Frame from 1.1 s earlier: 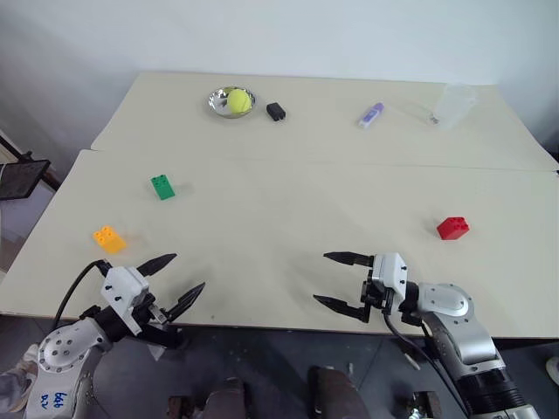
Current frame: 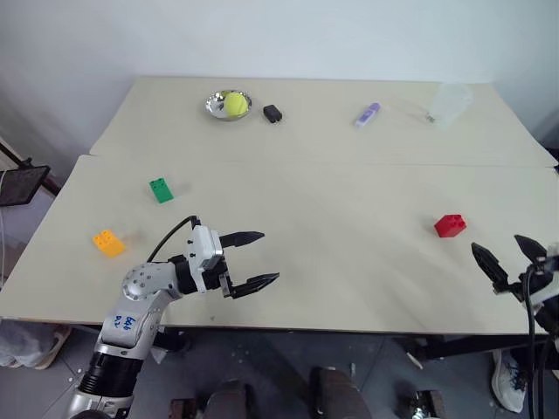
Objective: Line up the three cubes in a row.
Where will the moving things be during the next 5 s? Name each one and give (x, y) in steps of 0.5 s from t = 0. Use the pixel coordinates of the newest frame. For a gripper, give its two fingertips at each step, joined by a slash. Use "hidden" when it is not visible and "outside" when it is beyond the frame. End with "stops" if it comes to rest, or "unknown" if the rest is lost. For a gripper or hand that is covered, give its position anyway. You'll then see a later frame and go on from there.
red toy block: (450, 226) (429, 227) (402, 227) (345, 237) (319, 246) (323, 247) (328, 248) stops
green toy block: (161, 190) (161, 189) (159, 189) (160, 189) (161, 189) (165, 189) (172, 186) (175, 184) (190, 185) (240, 198) (260, 221)
yellow toy block: (108, 244) (109, 243) (107, 244) (107, 243) (108, 243) (113, 242) (118, 238) stops
left gripper: (265, 235)/(279, 273) (258, 233)/(274, 271) (251, 232)/(267, 271) (224, 235)/(245, 270) (179, 244)/(208, 268) (68, 297)/(112, 290) (106, 204)/(154, 201) (151, 182)/(192, 175) (183, 188)/(204, 186) (240, 189)/(253, 205) (261, 199)/(267, 226)
right gripper: (514, 235)/(472, 243) (459, 222)/(430, 232) (405, 219)/(390, 232) (345, 223)/(339, 248) (320, 224)/(318, 259) (341, 205)/(334, 248) (347, 208)/(338, 250) (350, 208)/(339, 250) (353, 212)/(339, 253) (368, 218)/(352, 259) (368, 224)/(352, 265)

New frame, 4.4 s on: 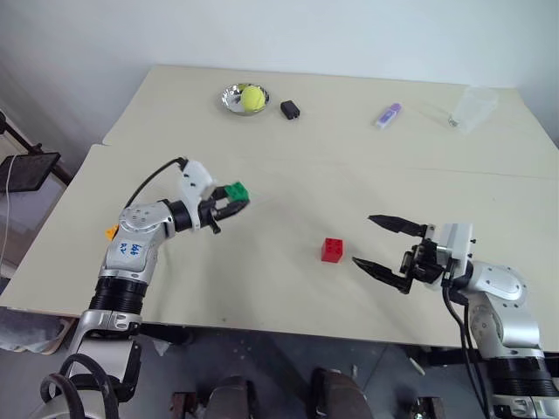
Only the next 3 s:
green toy block: (236, 194) (256, 216) (276, 239) (277, 244) stops
yellow toy block: (121, 237) (119, 238) (116, 239) (111, 242) (121, 237) (115, 240) (128, 228)
left gripper: (236, 188)/(250, 201) (256, 197)/(264, 221) (277, 206)/(278, 242) (98, 199)/(145, 215) (46, 304)/(94, 294) (90, 253)/(132, 235) (115, 235)/(138, 230)
right gripper: (368, 216)/(352, 258) (368, 222)/(352, 263) (368, 228)/(353, 269) (341, 224)/(334, 270) (319, 222)/(317, 269) stops

